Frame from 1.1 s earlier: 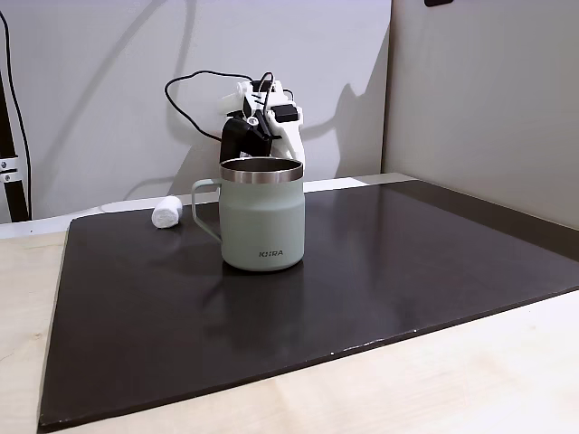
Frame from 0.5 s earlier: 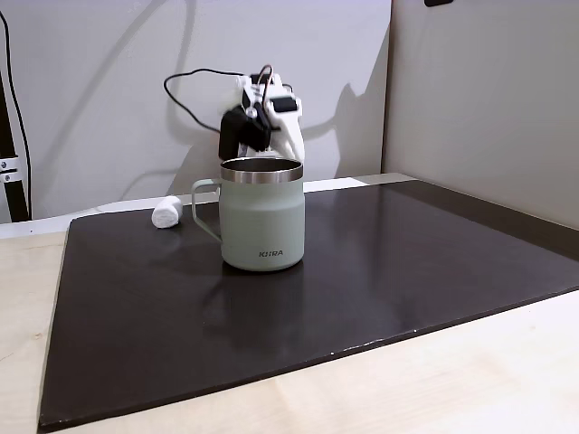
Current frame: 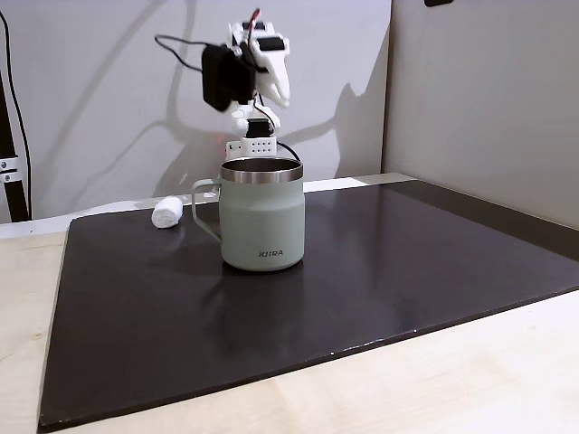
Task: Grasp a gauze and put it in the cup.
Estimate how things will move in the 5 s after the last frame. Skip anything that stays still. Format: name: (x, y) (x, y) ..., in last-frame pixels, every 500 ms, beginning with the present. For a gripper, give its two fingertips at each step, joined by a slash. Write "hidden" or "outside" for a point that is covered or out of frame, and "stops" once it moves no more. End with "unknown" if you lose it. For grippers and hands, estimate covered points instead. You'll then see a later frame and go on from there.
white gauze roll: (167, 212) (167, 212) (167, 212) (167, 212) (167, 212) (167, 212) (167, 197) (165, 174) (164, 150) (178, 104) (220, 90)
white robot gripper: (287, 107)/(281, 105) (233, 91)/(227, 90) (208, 112)/(189, 111) (189, 134)/(159, 134) (187, 164)/(159, 163) (185, 194)/(158, 193) (182, 196)/(160, 193) (178, 177)/(161, 173) (174, 158)/(162, 153) (188, 113)/(179, 108) (231, 98)/(222, 94)

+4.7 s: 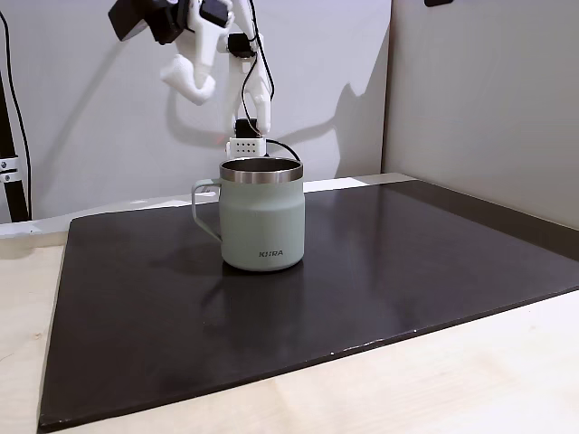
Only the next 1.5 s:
white gauze roll: (188, 80) (241, 96) (266, 130) (261, 142)
white robot gripper: (198, 89)/(190, 84) (252, 105)/(244, 100) (277, 139)/(268, 134) (273, 150)/(264, 145)

